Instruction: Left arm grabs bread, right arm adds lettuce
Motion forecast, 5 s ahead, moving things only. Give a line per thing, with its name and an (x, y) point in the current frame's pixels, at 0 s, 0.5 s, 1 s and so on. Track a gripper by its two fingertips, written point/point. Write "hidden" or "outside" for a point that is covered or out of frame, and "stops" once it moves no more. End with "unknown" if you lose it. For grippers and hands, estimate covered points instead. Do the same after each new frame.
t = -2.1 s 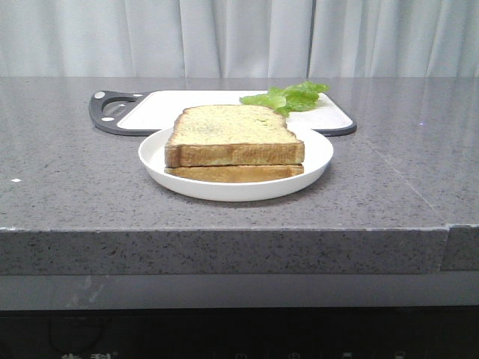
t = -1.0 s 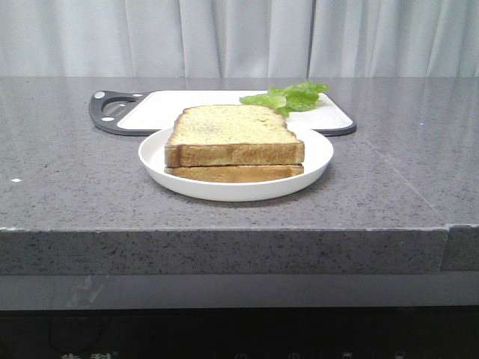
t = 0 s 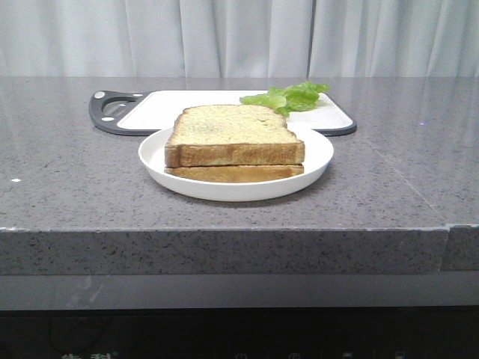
slice of bread: (234, 136) (234, 136) (234, 136) (234, 136) (234, 136) (234, 136) (234, 136) (233, 134) (203, 80) (68, 40) (13, 25)
robot's left gripper: outside outside outside outside (89, 99)/(121, 84) (170, 116)/(196, 98) (184, 146)/(210, 129) (197, 140)/(202, 137) (174, 60)/(178, 57) outside outside

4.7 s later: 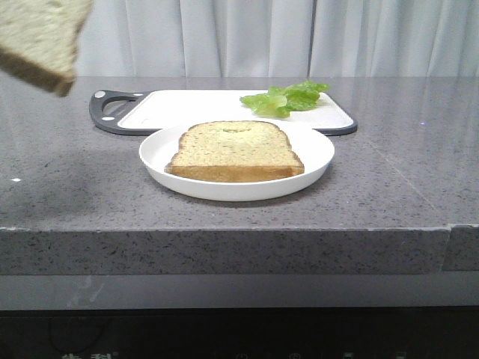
slice of bread: (19, 26) (10, 24) (2, 23) (0, 22) (0, 14) (0, 9) stops
green lettuce leaf: (286, 99) (286, 99) (286, 99) (267, 99) (248, 98) (245, 86) (226, 18) (211, 24) (219, 80) (228, 125) (234, 130)
robot's right gripper: outside (426, 33)/(465, 53) (335, 54)/(361, 73) (291, 79)/(312, 95) (276, 94)/(283, 99) (272, 79)/(272, 79) outside outside (258, 51)/(258, 51) (268, 104)/(272, 111) (323, 71)/(347, 88)

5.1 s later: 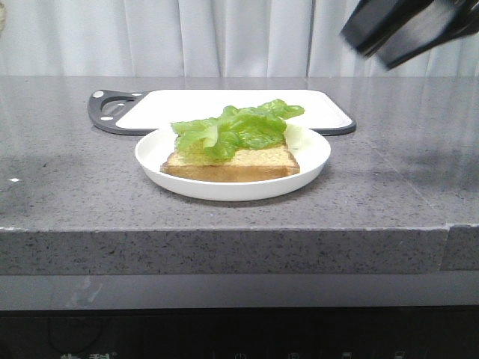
slice of bread: (0, 7) (151, 16) (203, 65) (235, 101) (236, 111) (233, 114) stops
green lettuce leaf: (235, 129) (235, 129) (234, 134) (234, 140) stops
robot's left gripper: outside outside (203, 49)/(206, 46) (200, 97)/(203, 94) (188, 114)/(213, 90) (56, 42)/(91, 21) outside stops
robot's right gripper: (349, 43)/(377, 61) outside outside outside outside outside stops

